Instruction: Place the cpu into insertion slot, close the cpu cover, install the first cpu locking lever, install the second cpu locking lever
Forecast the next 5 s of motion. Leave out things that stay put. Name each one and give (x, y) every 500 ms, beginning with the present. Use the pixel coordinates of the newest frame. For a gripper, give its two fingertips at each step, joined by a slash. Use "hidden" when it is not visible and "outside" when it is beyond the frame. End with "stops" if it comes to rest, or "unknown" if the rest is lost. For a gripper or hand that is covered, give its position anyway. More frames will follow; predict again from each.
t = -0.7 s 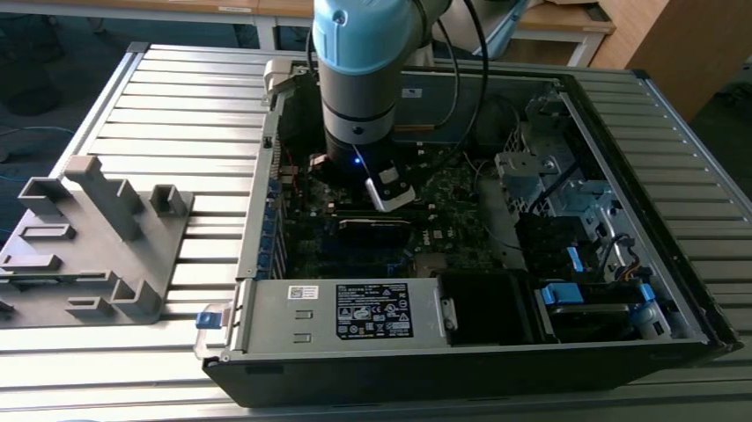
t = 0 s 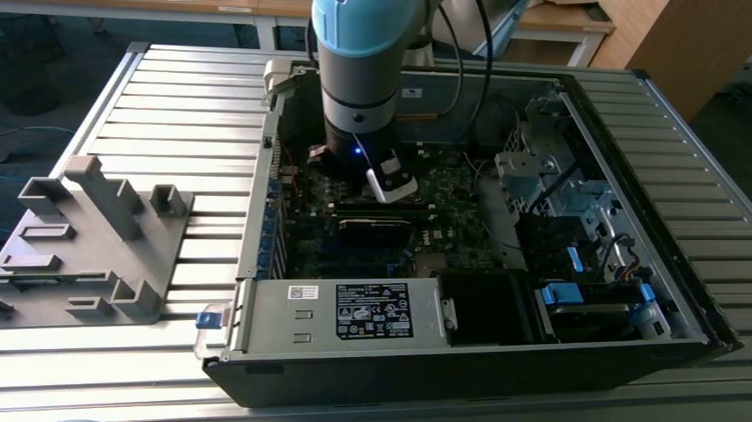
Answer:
gripper: (362, 191)/(362, 191) (362, 187)/(362, 187) (362, 189)/(362, 189) (367, 189)/(366, 189) (374, 189)/(374, 189) (383, 189)/(382, 189) (388, 188)/(387, 188) (388, 186)/(388, 186) (388, 181)/(388, 181) stops

